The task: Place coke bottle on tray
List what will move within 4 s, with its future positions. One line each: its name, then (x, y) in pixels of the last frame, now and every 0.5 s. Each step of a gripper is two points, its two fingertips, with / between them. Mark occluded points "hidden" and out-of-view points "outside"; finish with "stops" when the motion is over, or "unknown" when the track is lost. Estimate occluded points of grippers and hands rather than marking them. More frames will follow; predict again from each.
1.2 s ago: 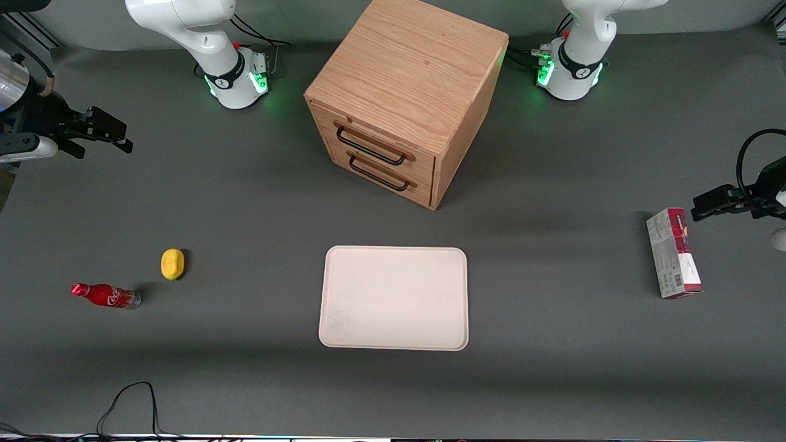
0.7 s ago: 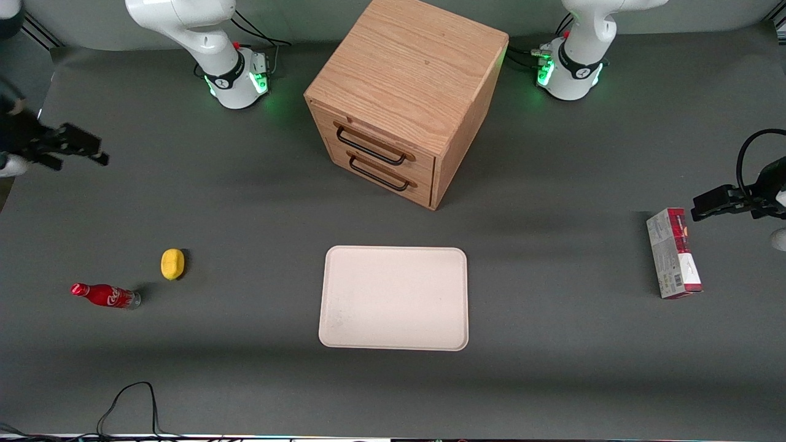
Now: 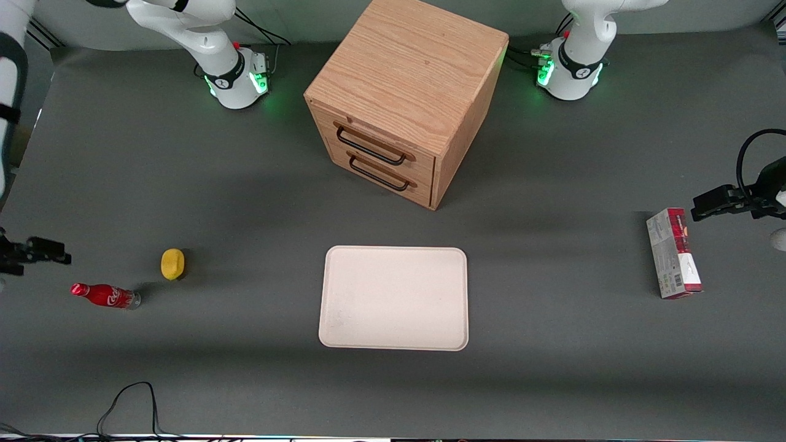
red coke bottle: (109, 296) (109, 296) (112, 293) (120, 284) (127, 276) (206, 280) (303, 287) (319, 302) (334, 316)
left gripper: (70, 260)/(22, 271) (90, 277)/(64, 287) (104, 286)/(92, 295) (105, 279)/(96, 289) (107, 273)/(100, 282) (195, 272)/(186, 286) (305, 273)/(292, 292) (324, 290)/(310, 307) (343, 306)/(327, 320)

